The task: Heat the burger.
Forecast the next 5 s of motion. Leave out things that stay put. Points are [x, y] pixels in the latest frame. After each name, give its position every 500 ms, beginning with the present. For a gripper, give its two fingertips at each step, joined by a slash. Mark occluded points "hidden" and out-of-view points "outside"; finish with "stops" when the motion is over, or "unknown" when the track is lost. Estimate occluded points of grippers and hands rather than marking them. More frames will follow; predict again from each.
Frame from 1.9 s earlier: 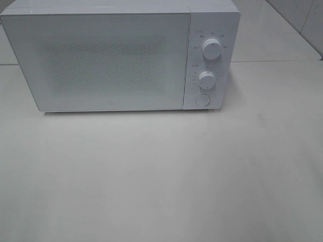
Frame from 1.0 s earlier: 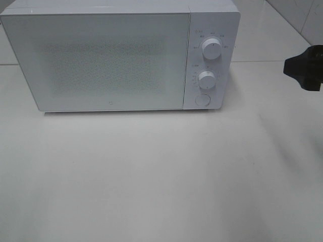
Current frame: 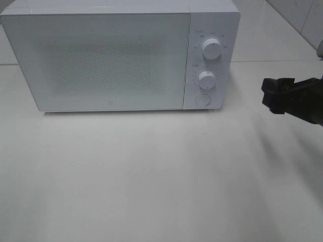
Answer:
black robot gripper: [265, 82]/[285, 81] [251, 82]/[257, 82] [230, 112]/[234, 112] [216, 109]/[220, 109] [220, 107]/[224, 109] [223, 111]/[224, 116] [223, 116]/[224, 121] [218, 114]/[219, 119] [207, 107]/[208, 111] [207, 100]/[207, 104] [201, 97]/[202, 101]

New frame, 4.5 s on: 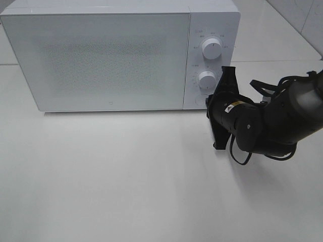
white microwave door: [103, 63] [103, 63] [103, 63] [103, 63] [88, 77] [70, 96] [51, 115] [50, 116] [48, 117] stops
black robot gripper: [207, 100]/[207, 104] [201, 97]/[202, 101] [202, 97]/[203, 101] [201, 97]/[202, 101] [201, 97]/[202, 101] [202, 96]/[202, 101] [202, 96]/[203, 100] [202, 103]/[201, 108] [201, 111]/[199, 115] [202, 118]/[200, 123] [200, 126]/[203, 127]

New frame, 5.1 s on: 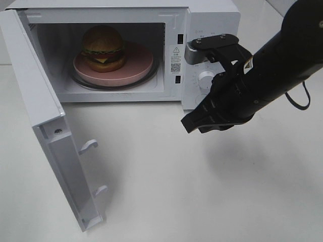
burger: [103, 49] [103, 49] [103, 49] [103, 49] [103, 49] [103, 49] [103, 49] [103, 49] [104, 49] [107, 50] [110, 51]
black robot gripper: [200, 128]/[204, 128] [210, 118]/[213, 121] [210, 109]/[212, 118] [188, 92]/[192, 113] [167, 81]/[173, 109] [147, 75]/[153, 104] [130, 71]/[136, 100] [122, 71]/[126, 101] [121, 71]/[124, 100] [125, 77]/[127, 92] [129, 81]/[130, 87]

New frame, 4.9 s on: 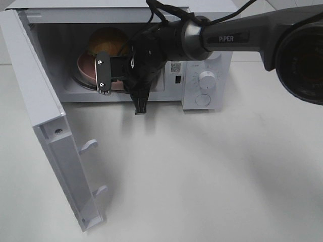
pink plate: [118, 67] [120, 69] [123, 76] [125, 80] [127, 85] [129, 90] [147, 92] [166, 94] [184, 96] [229, 104] [273, 110]
burger: [109, 50] [112, 51] [116, 58] [117, 61] [118, 64] [119, 68] [138, 68] [157, 68] [176, 68] [219, 73] [263, 77]
black robot gripper: [128, 81]/[129, 87] [130, 82]/[131, 88] [132, 90]/[133, 95] [141, 94]/[142, 100] [149, 98]/[150, 104] [157, 102]/[159, 108] [182, 106]/[183, 113] [206, 110]/[207, 117] [230, 114]/[231, 122] [279, 121]/[281, 129] [319, 127]/[320, 136]

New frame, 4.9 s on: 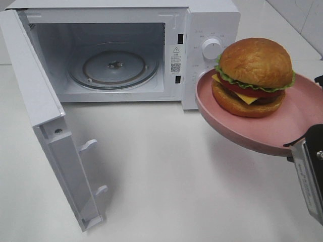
pink plate: [264, 110] [302, 106] [309, 102] [312, 103] [314, 110] hidden hidden hidden hidden hidden [318, 170]
burger: [253, 78] [295, 76] [311, 80] [319, 92] hidden hidden hidden hidden hidden hidden hidden
black robot gripper: [319, 127]/[320, 136] outside outside outside outside outside outside outside [310, 174]/[316, 178] [302, 176]/[319, 172] [295, 178]/[321, 166]

